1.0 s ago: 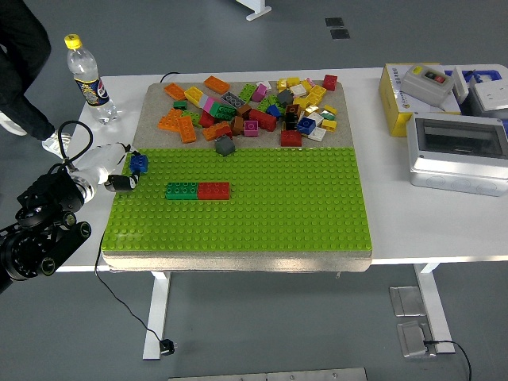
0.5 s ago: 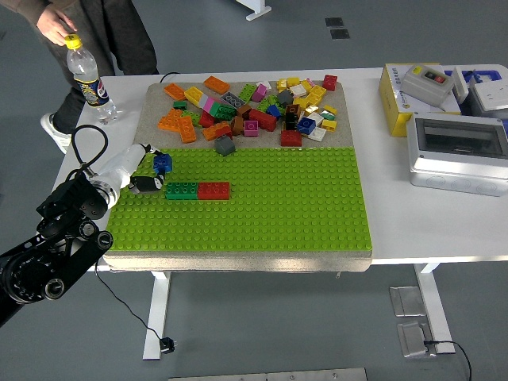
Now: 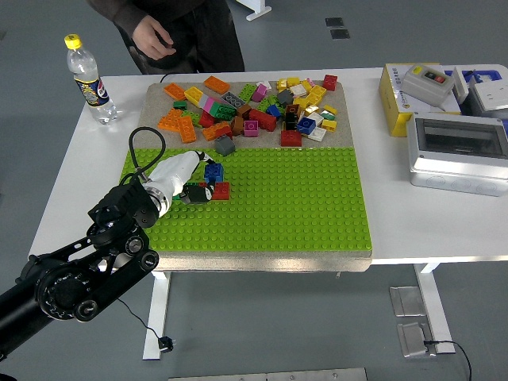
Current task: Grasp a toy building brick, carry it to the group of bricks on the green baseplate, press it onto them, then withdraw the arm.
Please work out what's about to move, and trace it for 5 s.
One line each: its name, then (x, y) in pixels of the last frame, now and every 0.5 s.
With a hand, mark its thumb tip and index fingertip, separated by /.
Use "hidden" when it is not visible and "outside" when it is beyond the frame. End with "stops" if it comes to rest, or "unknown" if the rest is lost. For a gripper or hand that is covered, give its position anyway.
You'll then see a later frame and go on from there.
blue square brick: (214, 173) (214, 179) (216, 184) (216, 186) (218, 187) (218, 187) (221, 188) stops
pink square brick: (259, 93) hidden (230, 24) (213, 60) (140, 169) (139, 179) (138, 180) (133, 178) stops
white robot hand: (212, 181)/(214, 164) (211, 189)/(213, 170) (214, 194)/(215, 175) (215, 196)/(215, 177) (216, 196)/(217, 178) (217, 197)/(217, 179) (219, 198)/(220, 179) (219, 199)/(220, 180) (219, 200)/(220, 181) (219, 202)/(219, 180) (219, 202)/(221, 173)
human hand on the left: (172, 44)/(175, 52) (200, 42)/(200, 50) (222, 25)/(219, 40) (213, 50)/(206, 67) (139, 159)/(133, 175) (133, 169)/(131, 187) (134, 148)/(114, 161) (133, 171)/(130, 187) (133, 157)/(114, 171) (183, 40)/(179, 52) outside
human hand on the right: outside (256, 89)/(254, 98) (243, 45)/(238, 62) (249, 26)/(250, 48) (307, 34)/(310, 42) (306, 28)/(305, 33) (312, 29)/(313, 36) (315, 30)/(316, 33) (312, 31)/(313, 35) (305, 43)/(308, 46) (233, 50)/(239, 55)

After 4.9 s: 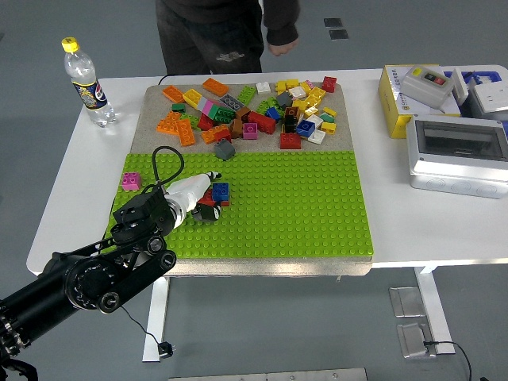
white robot hand: (218, 203)/(221, 175) (221, 196)/(222, 166) (217, 183)/(220, 160) (224, 187)/(224, 177) (224, 195)/(223, 189) (221, 195)/(222, 191) (225, 169)/(225, 167) (156, 161)/(158, 146) (130, 162)/(134, 141) (160, 153)/(167, 132) (181, 143)/(190, 121)
human hand on the right: (270, 49)/(275, 55) (87, 54)/(91, 57) outside outside outside outside outside outside outside outside outside

